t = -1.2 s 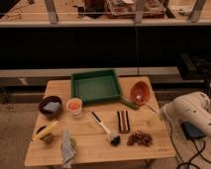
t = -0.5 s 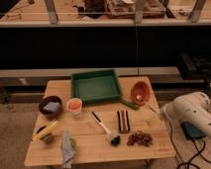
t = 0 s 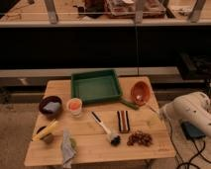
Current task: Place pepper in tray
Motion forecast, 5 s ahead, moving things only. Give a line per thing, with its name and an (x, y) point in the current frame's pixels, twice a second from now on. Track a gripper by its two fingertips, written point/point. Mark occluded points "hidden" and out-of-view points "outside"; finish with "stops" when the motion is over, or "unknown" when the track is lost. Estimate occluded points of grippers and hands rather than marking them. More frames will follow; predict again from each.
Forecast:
robot's right gripper: (166, 112)/(149, 122) (166, 112)/(149, 122) (166, 112)/(149, 122) (152, 102)/(139, 116) (149, 100)/(137, 114) (138, 100)/(129, 116) (130, 98)/(124, 116) (130, 94)/(123, 110) (125, 93)/(119, 109) (123, 95)/(117, 109) (124, 98)/(119, 105)

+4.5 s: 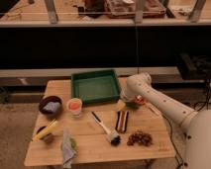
green pepper: (130, 105) (132, 104) (135, 102) (137, 101) (135, 103) (134, 107) (139, 108) (144, 108) (142, 98) (131, 86) (114, 83)
robot's right gripper: (123, 95)/(117, 109) (124, 98)/(119, 105) (128, 98)/(124, 103) (131, 97)/(127, 102) (131, 101)/(127, 106) (124, 108)/(121, 113) (125, 109)/(122, 114) (138, 106)/(134, 111) (140, 97)/(135, 102) (127, 81)/(123, 87) (108, 77)/(102, 86)

